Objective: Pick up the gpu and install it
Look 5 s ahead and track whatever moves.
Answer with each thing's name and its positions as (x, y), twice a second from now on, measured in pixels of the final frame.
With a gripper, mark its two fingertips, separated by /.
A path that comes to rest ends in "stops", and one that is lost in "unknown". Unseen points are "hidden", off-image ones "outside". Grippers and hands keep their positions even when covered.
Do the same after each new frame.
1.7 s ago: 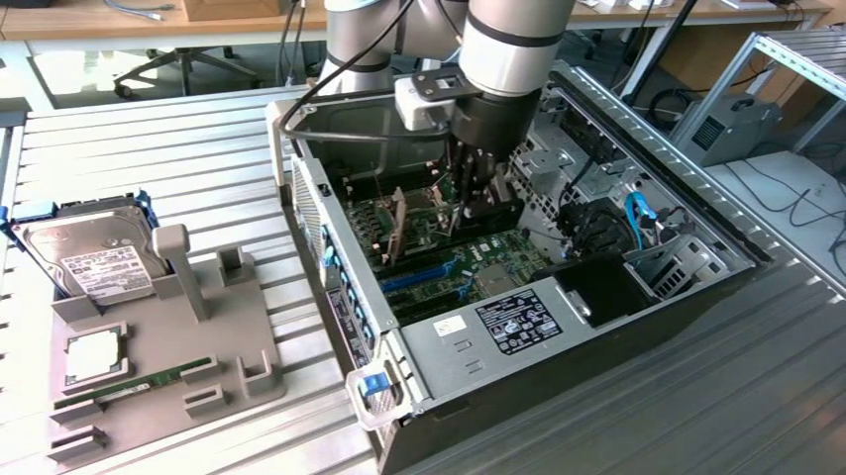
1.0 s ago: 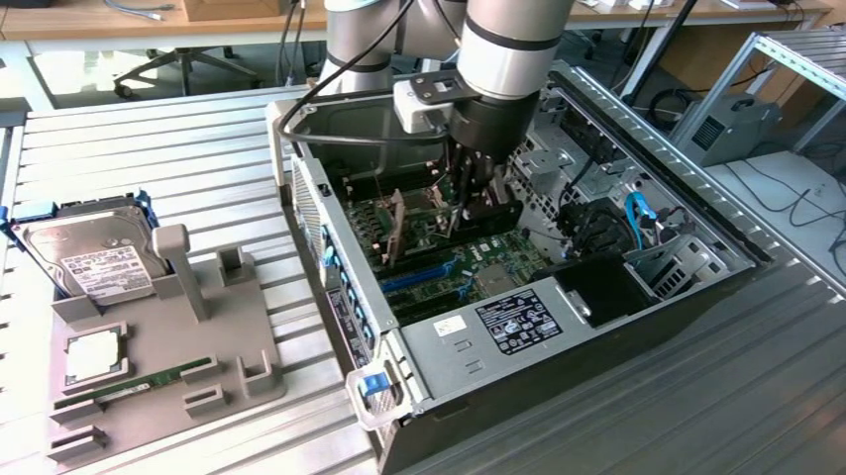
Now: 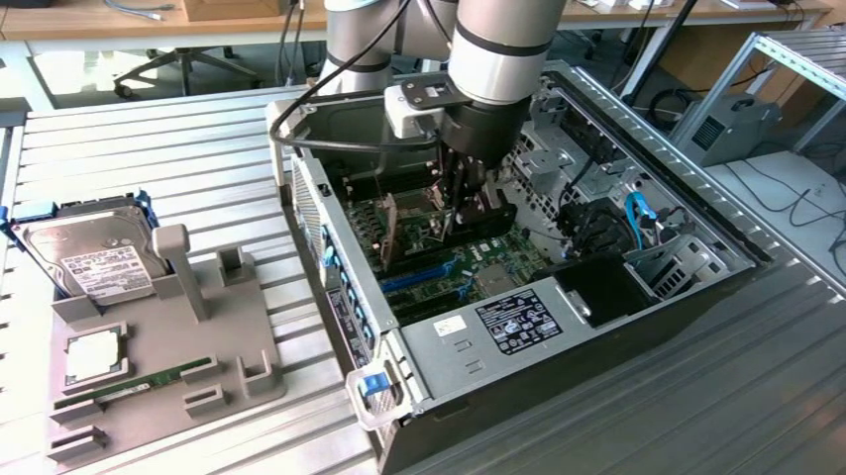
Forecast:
black graphics card: (448, 232) (445, 235) (444, 237) (443, 237) (440, 239) (438, 241) (436, 242) (434, 243) stops
gripper: (452, 217)/(457, 228) (450, 219)/(455, 230) (448, 222)/(453, 233) (447, 224)/(452, 235) (444, 226)/(449, 237) (442, 228)/(447, 239) (440, 229)/(445, 240) (438, 230)/(443, 241) stops

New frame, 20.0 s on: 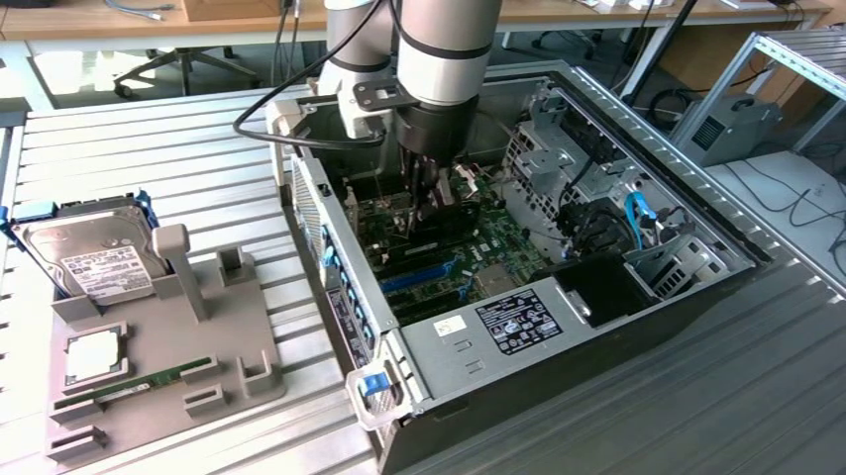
black graphics card: (412, 227) (414, 231) (417, 235) (419, 239) (423, 247) (425, 249) (426, 250) (426, 251) (424, 253) stops
gripper: (416, 215)/(421, 225) (416, 215)/(421, 225) (416, 216)/(421, 226) (422, 226)/(427, 237) (428, 236)/(433, 247) (429, 237)/(434, 248) (428, 237)/(434, 248) (428, 237)/(434, 248) (429, 240)/(435, 251) (429, 244)/(435, 255) (423, 247)/(429, 258)

